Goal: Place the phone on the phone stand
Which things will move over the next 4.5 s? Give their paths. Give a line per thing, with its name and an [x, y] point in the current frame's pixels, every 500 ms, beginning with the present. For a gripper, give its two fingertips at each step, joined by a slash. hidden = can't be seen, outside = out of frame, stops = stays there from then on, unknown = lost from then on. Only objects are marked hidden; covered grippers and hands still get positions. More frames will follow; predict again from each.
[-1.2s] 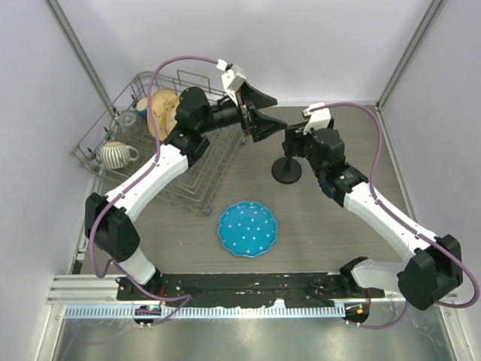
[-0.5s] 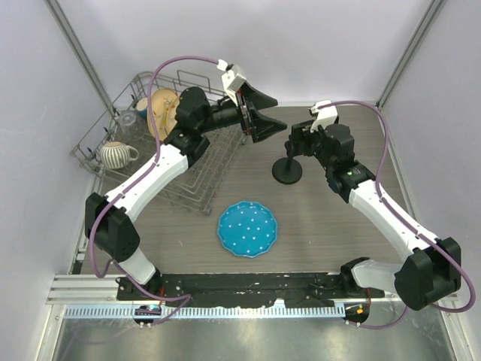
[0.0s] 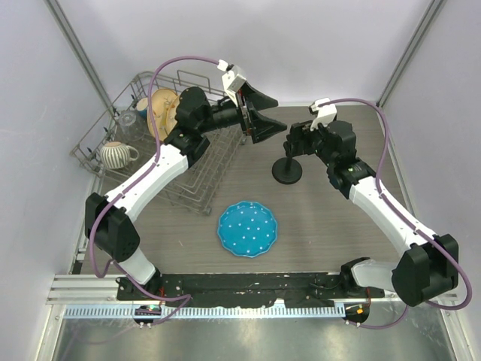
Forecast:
black smartphone: [301, 131] [301, 129] [300, 129] [284, 135] [270, 142] [255, 149] [254, 149] [256, 150] stops
black phone stand: [289, 161] [289, 161] [289, 159] [276, 164] [261, 172] [247, 179] stops
robot's left gripper: [278, 103]/[286, 125] [276, 101]/[286, 122] [269, 98]/[283, 116] [257, 90]/[272, 105] [251, 88]/[267, 101] [251, 89]/[266, 102] [248, 90]/[264, 103] [237, 86]/[252, 101] [238, 90]/[253, 104] [195, 102]/[216, 109]
robot's right gripper: [289, 136]/[313, 129] [289, 134]/[312, 127] [287, 135]/[308, 125] [268, 146]/[280, 128] [253, 154]/[260, 134] [250, 162]/[253, 140] [249, 160]/[255, 138] [251, 160]/[258, 138] [251, 146]/[261, 125] [308, 120]/[335, 119]

